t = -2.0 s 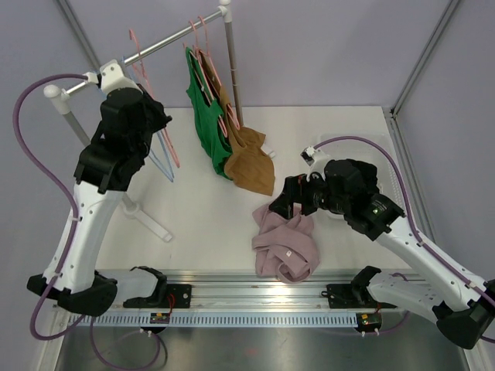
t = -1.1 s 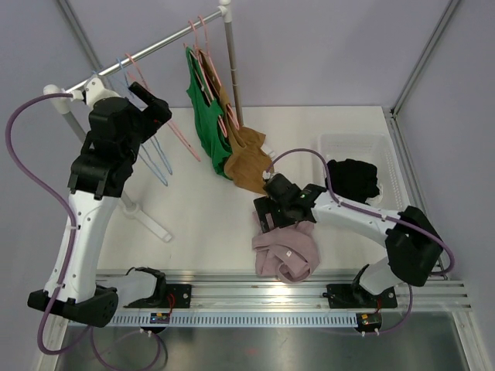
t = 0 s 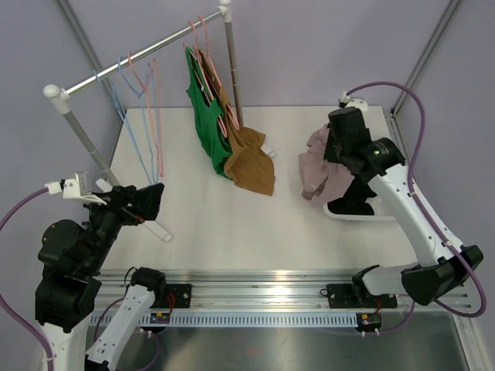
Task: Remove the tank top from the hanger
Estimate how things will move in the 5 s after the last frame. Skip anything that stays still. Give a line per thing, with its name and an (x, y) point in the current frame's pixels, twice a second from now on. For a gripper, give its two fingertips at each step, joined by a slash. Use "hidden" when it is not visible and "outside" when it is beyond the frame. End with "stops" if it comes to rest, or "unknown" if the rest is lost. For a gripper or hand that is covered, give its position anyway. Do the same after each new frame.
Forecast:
mauve tank top: (326, 167) (362, 138) (353, 188) (353, 183) stops
green tank top: (210, 122) (210, 122) (210, 122) (210, 122) (210, 122) (210, 122) (210, 121) (212, 121) (206, 139) (198, 169) (201, 208)
brown tank top: (241, 139) (241, 139) (241, 139) (241, 139) (241, 139) (241, 139) (241, 139) (240, 134) (233, 131) (223, 135) (221, 133)
pink hanger: (203, 83) (203, 83) (203, 83) (203, 83) (203, 83) (202, 83) (199, 81) (191, 75) (184, 94) (177, 134) (186, 193)
robot's left gripper: (135, 185)/(162, 182) (138, 186)/(164, 183) (142, 160)/(169, 160) (161, 105)/(193, 99) (186, 94)/(215, 88) (194, 89)/(210, 86) (199, 85)/(200, 85) (193, 73)/(193, 73) (181, 88)/(181, 88) (173, 140)/(173, 140) (183, 205)/(183, 205)
robot's right gripper: (331, 151)/(332, 151) (379, 106)/(380, 107) (347, 176)/(358, 180) (357, 131)/(384, 145) (324, 164)/(346, 173) (321, 167)/(341, 174) (320, 169)/(339, 175) (319, 169)/(338, 174) (318, 170)/(338, 174) (312, 171)/(328, 172) (302, 176)/(315, 173)

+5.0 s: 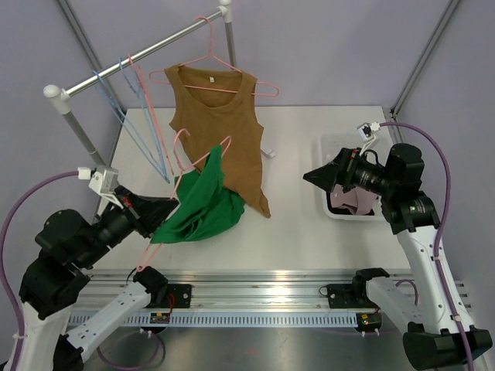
green tank top: (200, 207) (221, 219) (219, 218) (218, 216) (218, 216) (218, 215) (219, 213) (223, 212) (238, 221) (257, 229) (277, 234)
pink hanger: (183, 191) (225, 224) (225, 217) (224, 214) (223, 214) (223, 214) (224, 213) (226, 197) (232, 122) (227, 91) (216, 103)
robot's left gripper: (179, 199)/(179, 199) (223, 229)/(223, 229) (227, 220)/(227, 220) (225, 217)/(225, 217) (223, 218)/(223, 218) (223, 217)/(223, 217) (222, 218)/(222, 218) (220, 212)/(220, 212) (234, 151)/(234, 151) (226, 105)/(226, 105) (228, 125)/(228, 125)
robot's right gripper: (305, 175)/(318, 173) (266, 200)/(279, 191) (265, 197)/(281, 189) (262, 198)/(270, 195) (262, 195)/(271, 192) (258, 191)/(265, 188) (271, 184)/(271, 184) (290, 179)/(290, 179) (293, 172)/(293, 172) (300, 184)/(300, 184) (285, 189)/(308, 183)

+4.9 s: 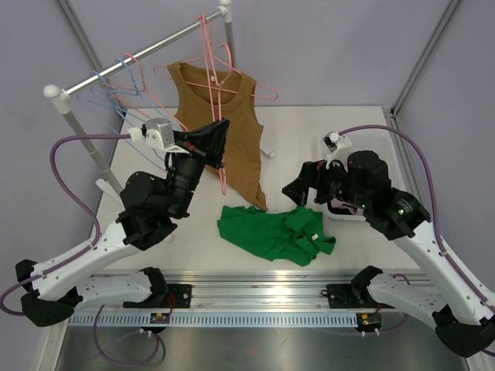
green tank top: (277, 234) (277, 234) (277, 234) (277, 234) (277, 234) (277, 234) (278, 224) (280, 190) (336, 135) (353, 168) (361, 171)
pink hanger: (216, 99) (216, 118) (173, 102) (166, 100) (165, 105) (166, 105) (163, 104) stops
robot's left gripper: (226, 119)/(226, 119) (229, 127)/(229, 126) (186, 99)/(186, 99) (176, 89)/(176, 89) (178, 106)/(184, 93) (169, 109)/(179, 86) (144, 138)/(157, 125) (124, 177)/(148, 173) (122, 188)/(150, 187) (120, 169)/(148, 174) (151, 115)/(182, 113)
robot's right gripper: (284, 189)/(307, 182) (287, 188)/(312, 182) (287, 188)/(311, 182) (284, 187)/(307, 180) (278, 190)/(301, 183) (275, 202)/(300, 197) (273, 241)/(297, 232) (282, 224)/(283, 224) (356, 133)/(357, 133) (356, 175)/(357, 176) (350, 157)/(374, 170)

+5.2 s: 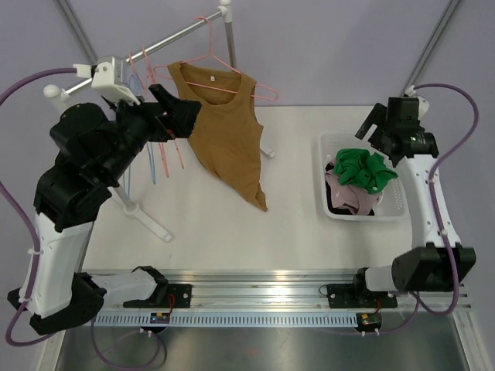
brown tank top: (221, 131) (221, 131) (221, 131) (221, 131) (216, 126) (218, 127) (221, 134) (226, 157) (239, 194) (246, 213) (245, 211)
pink hanger: (214, 73) (214, 73) (214, 73) (214, 73) (217, 73) (218, 67) (218, 83) (222, 129) (239, 183) (240, 206) (238, 204)
robot's left gripper: (166, 104)/(199, 102) (209, 79)/(245, 72) (202, 68)/(230, 57) (216, 65)/(231, 59) (218, 60)/(219, 60) (211, 53)/(211, 53) (214, 67)/(214, 67) (218, 109)/(218, 109) (249, 184)/(249, 184) (249, 195)/(249, 195) (245, 190)/(245, 190)
robot's right gripper: (363, 135)/(390, 150) (343, 152)/(367, 164) (335, 164)/(356, 171) (330, 166)/(349, 173) (330, 167)/(350, 173) (331, 167)/(350, 173) (331, 167)/(351, 172) (320, 165)/(337, 167) (277, 180)/(291, 174) (266, 174)/(284, 172) (275, 171)/(294, 171)

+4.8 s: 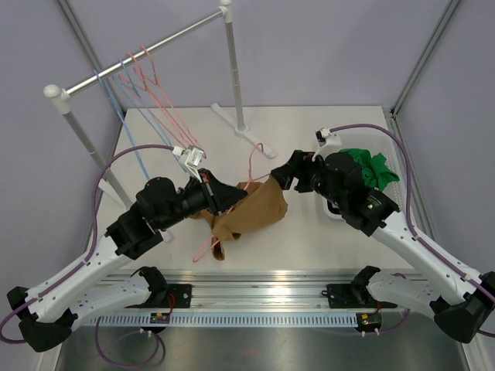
brown tank top: (245, 212) (244, 210) (248, 206) (252, 203) (252, 202) (257, 218) (269, 218) stops
pink hanger: (238, 204) (238, 203) (240, 202) (241, 201) (247, 184) (269, 119) (244, 125) (218, 119) (196, 92) (191, 85) (191, 89)
robot's left gripper: (246, 191)/(246, 191) (245, 190)/(245, 190) (245, 189)/(245, 189) (243, 193)/(243, 193) (244, 187)/(244, 187) (272, 135)/(272, 135) (248, 121)/(248, 121) (218, 104)/(218, 104) (192, 74)/(192, 74) (192, 76)/(192, 76) (190, 84)/(199, 71)
robot's right gripper: (273, 171)/(292, 171) (264, 173)/(281, 174) (271, 171)/(272, 171) (295, 162)/(295, 162) (301, 164)/(301, 164) (302, 184)/(302, 184) (286, 185)/(306, 183) (283, 189)/(304, 187) stops

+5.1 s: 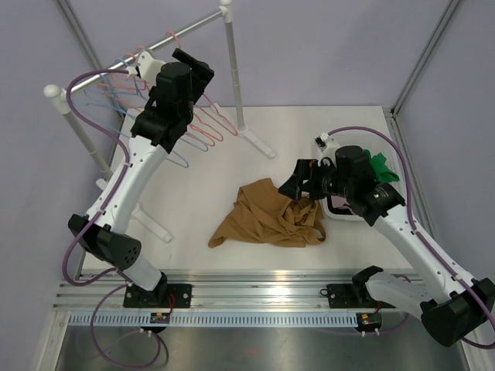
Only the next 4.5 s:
brown tank top: (269, 218) (269, 218) (269, 217) (270, 213) (303, 151) (377, 159) (356, 177) (359, 173) (365, 173) (365, 173)
robot's left gripper: (186, 89)/(203, 65) (177, 79)/(194, 57) (158, 159)/(183, 158) (138, 201)/(167, 203) (121, 206)/(150, 204) (120, 206)/(149, 203) (120, 206)/(149, 203) (120, 206)/(149, 203) (115, 208)/(143, 202) (100, 210)/(131, 199)
robot's right gripper: (280, 190)/(300, 187) (266, 200)/(289, 196) (267, 224)/(290, 217) (274, 213)/(274, 213) (325, 126)/(325, 126) (377, 129)/(377, 129) (345, 170)/(345, 170) (335, 162)/(342, 168) (350, 143)/(372, 158) (348, 145)/(376, 156)

